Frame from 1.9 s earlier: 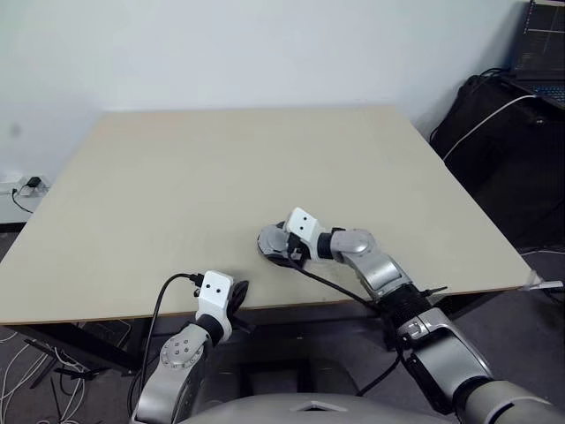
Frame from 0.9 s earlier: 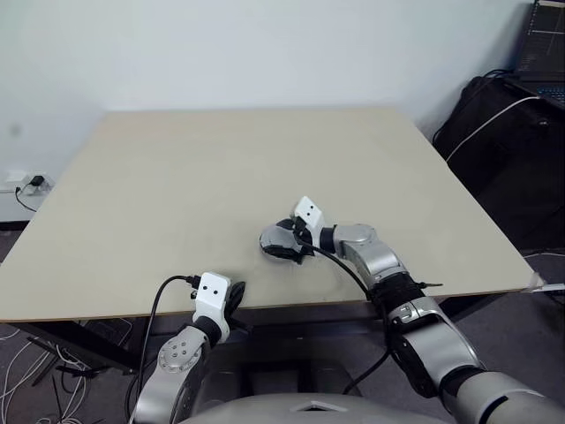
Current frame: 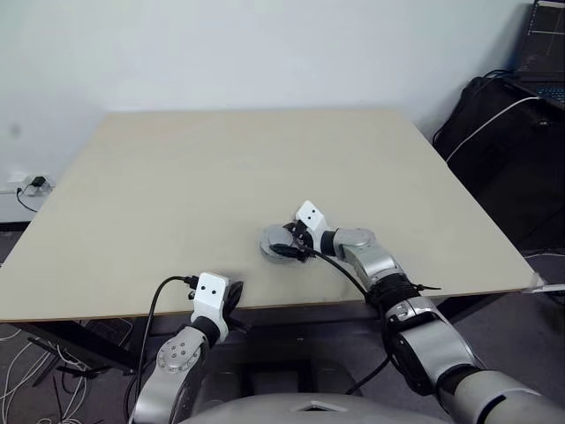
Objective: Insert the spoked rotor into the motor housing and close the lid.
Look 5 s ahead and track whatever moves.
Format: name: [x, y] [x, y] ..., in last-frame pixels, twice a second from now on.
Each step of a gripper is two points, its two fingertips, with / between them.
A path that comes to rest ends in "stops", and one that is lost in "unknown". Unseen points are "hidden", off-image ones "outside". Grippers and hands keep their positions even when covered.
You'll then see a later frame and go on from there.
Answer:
left gripper: [239, 281]/[243, 283] [240, 281]/[244, 283] [241, 282]/[245, 283] [241, 270]/[245, 271] [255, 246]/[257, 248] [269, 226]/[271, 228] [273, 227]/[275, 230] [275, 229]/[277, 231] stops
right gripper: [270, 246]/[283, 226] [269, 246]/[284, 226] [268, 247]/[283, 227] [269, 247]/[284, 227] [269, 248]/[284, 227] [269, 248]/[284, 227] [270, 248]/[285, 227] [285, 254]/[303, 231] [301, 238]/[332, 220] [290, 236]/[306, 238] [288, 233]/[297, 246]

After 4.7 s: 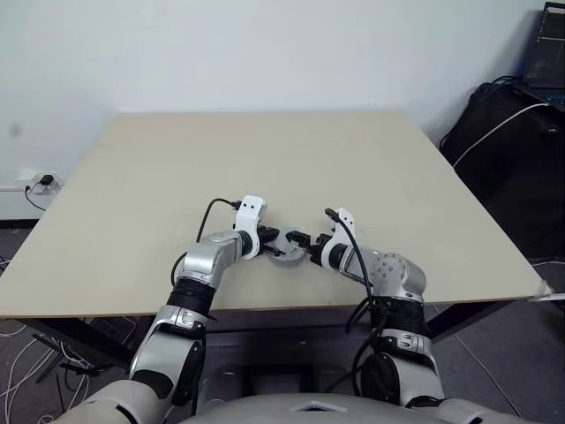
round grey lid: [287, 242] [287, 241] [286, 241] [286, 240] [279, 242] [279, 242] [278, 243] [280, 237] [270, 216] [266, 219] [260, 230]
round grey motor housing: [287, 248] [287, 248] [286, 247] [286, 246] [279, 247] [279, 248] [278, 248] [280, 243] [270, 222] [266, 225] [260, 236]
left gripper: [277, 229]/[279, 231] [277, 228]/[279, 231] [277, 227]/[279, 230] [276, 227]/[278, 230] [277, 227]/[279, 230] [274, 228]/[277, 230] [272, 229]/[274, 231] [222, 239]/[226, 241] [252, 254]/[250, 261] [246, 238]/[248, 246] [248, 239]/[248, 250]
right gripper: [286, 235]/[296, 246] [289, 232]/[298, 247] [293, 229]/[301, 248] [293, 225]/[303, 249] [282, 233]/[292, 255] [284, 238]/[291, 254] [286, 244]/[291, 253] [293, 239]/[295, 249] [286, 219]/[288, 230] [282, 222]/[283, 233] [277, 231]/[280, 243]

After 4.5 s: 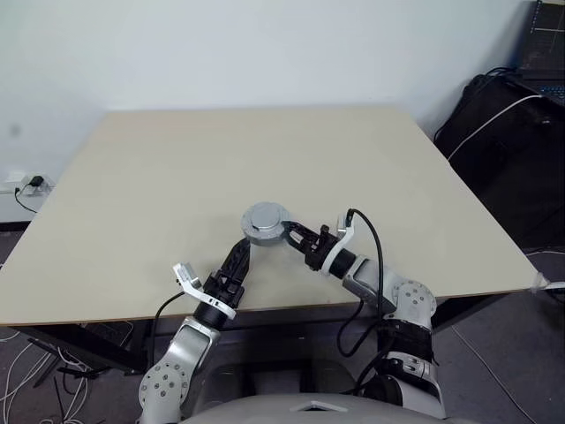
round grey lid: [266, 219] [260, 230] [254, 242] [250, 251] [240, 245] [222, 216] [230, 201] [224, 211] [215, 225] [221, 222] [222, 220]
round grey motor housing: [266, 225] [260, 236] [254, 247] [250, 255] [240, 249] [222, 220] [230, 205] [224, 216] [215, 231] [221, 226] [222, 225]
left gripper: [246, 238]/[248, 246] [248, 239]/[248, 250] [249, 240]/[249, 253] [250, 240]/[249, 256] [240, 234]/[240, 250] [223, 208]/[223, 222] [230, 193]/[230, 207] [229, 193]/[229, 216] [200, 243]/[230, 250] [170, 278]/[207, 270] [170, 255]/[210, 253]
right gripper: [282, 222]/[283, 233] [277, 231]/[280, 243] [272, 241]/[276, 252] [267, 249]/[273, 261] [275, 253]/[291, 253] [281, 255]/[307, 235] [280, 263]/[305, 241] [275, 263]/[302, 242] [280, 273]/[305, 254] [314, 251]/[348, 246] [328, 248]/[362, 245]

